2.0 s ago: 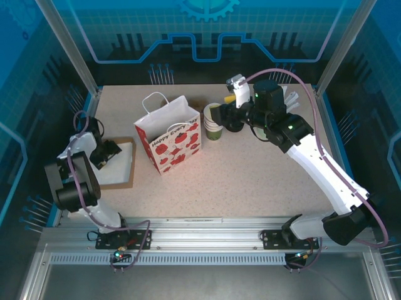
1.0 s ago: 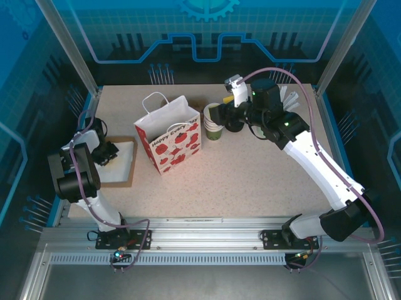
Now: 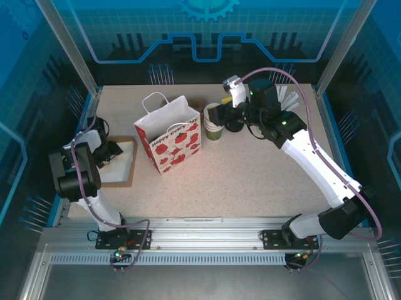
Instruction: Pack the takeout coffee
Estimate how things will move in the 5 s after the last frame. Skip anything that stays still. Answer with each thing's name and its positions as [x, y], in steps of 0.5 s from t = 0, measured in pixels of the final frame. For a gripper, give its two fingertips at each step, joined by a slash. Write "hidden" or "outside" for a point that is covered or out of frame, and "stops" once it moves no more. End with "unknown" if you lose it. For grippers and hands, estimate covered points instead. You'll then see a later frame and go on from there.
white paper napkin: [109, 162] [111, 159] [111, 159] [111, 159] [112, 159] [113, 158] [113, 156] [106, 144] [100, 123] [100, 115] [100, 107]
robot's left gripper: [105, 164]/[117, 156] [107, 161]/[114, 157] [107, 158]/[111, 155] [105, 162]/[115, 154] [108, 161]/[113, 157] [109, 158]/[111, 157] [109, 156]/[109, 156] [100, 138]/[100, 138] [86, 116]/[86, 116] [74, 92]/[74, 92] [79, 90]/[79, 90]
robot's right gripper: [209, 110]/[222, 102] [208, 110]/[222, 103] [208, 111]/[222, 103] [208, 111]/[221, 103] [208, 111]/[221, 103] [207, 111]/[221, 104] [207, 112]/[220, 104] [207, 112]/[221, 105] [198, 116]/[211, 105] [149, 145]/[155, 124] [124, 157]/[128, 142]

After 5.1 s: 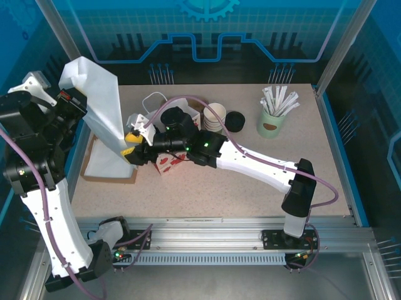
white paper napkin: [100, 106] [104, 110] [139, 126] [176, 136] [192, 128] [190, 115] [188, 103] [180, 100] [167, 104] [160, 109] [158, 114]
robot's left gripper: [80, 91]/[80, 91] [82, 91]/[82, 91] [88, 94]/[99, 87] [134, 99]/[144, 107] [170, 105]/[176, 125] [187, 123]/[188, 127] [177, 114]/[177, 114] [154, 83]/[154, 83] [149, 90]/[150, 90] [147, 99]/[147, 100] [143, 104]/[143, 104]
robot's right gripper: [122, 154]/[127, 141] [121, 140]/[121, 140] [141, 124]/[141, 124] [179, 117]/[179, 117] [197, 122]/[197, 122] [196, 125]/[196, 125] [202, 115]/[210, 100] [219, 111]/[234, 92] [216, 114]/[232, 96] [213, 114]/[228, 96] [212, 116]/[227, 99]

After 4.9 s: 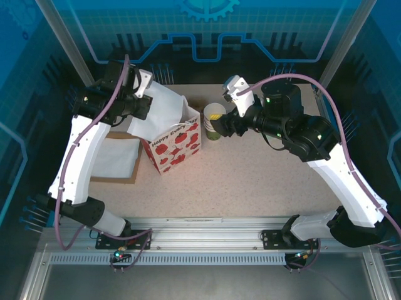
white paper napkin: [157, 112] [160, 118] [165, 120] [168, 119] [170, 120] [171, 120] [172, 121] [174, 121] stops
robot's left gripper: [143, 103]/[143, 103] [153, 110]/[154, 110] [166, 115]/[168, 116] [163, 107]/[173, 111] [167, 110]/[171, 111] [165, 122]/[168, 124] [159, 102]/[171, 106] [171, 105]/[180, 106] [171, 111]/[181, 113] [169, 101]/[178, 103] [174, 114]/[181, 115]
robot's right gripper: [212, 116]/[227, 98] [210, 117]/[225, 100] [209, 119]/[224, 101] [208, 120]/[223, 103] [207, 121]/[221, 104] [204, 121]/[218, 105] [204, 123]/[218, 106] [204, 123]/[218, 107] [203, 124]/[217, 108] stops

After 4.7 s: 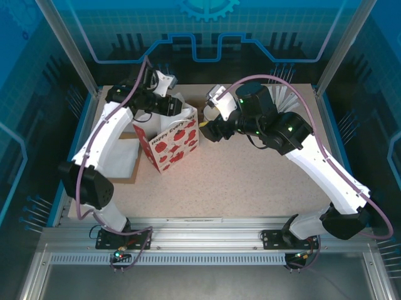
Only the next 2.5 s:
white paper napkin: [175, 121] [176, 120] [177, 119] [181, 116] [184, 114] [186, 112]
red and white paper bag: [167, 133] [168, 133] [168, 133] [171, 130] [174, 128] [175, 127]
robot's left gripper: [174, 107]/[181, 108] [172, 110]/[182, 112] [118, 108]/[143, 109] [110, 151]/[132, 143] [126, 146]/[147, 145] [131, 143]/[151, 142]
robot's right gripper: [202, 125]/[216, 109] [203, 126]/[217, 110] [228, 125]/[248, 111] [267, 136]/[292, 135] [270, 140]/[293, 140] [262, 140]/[284, 139]

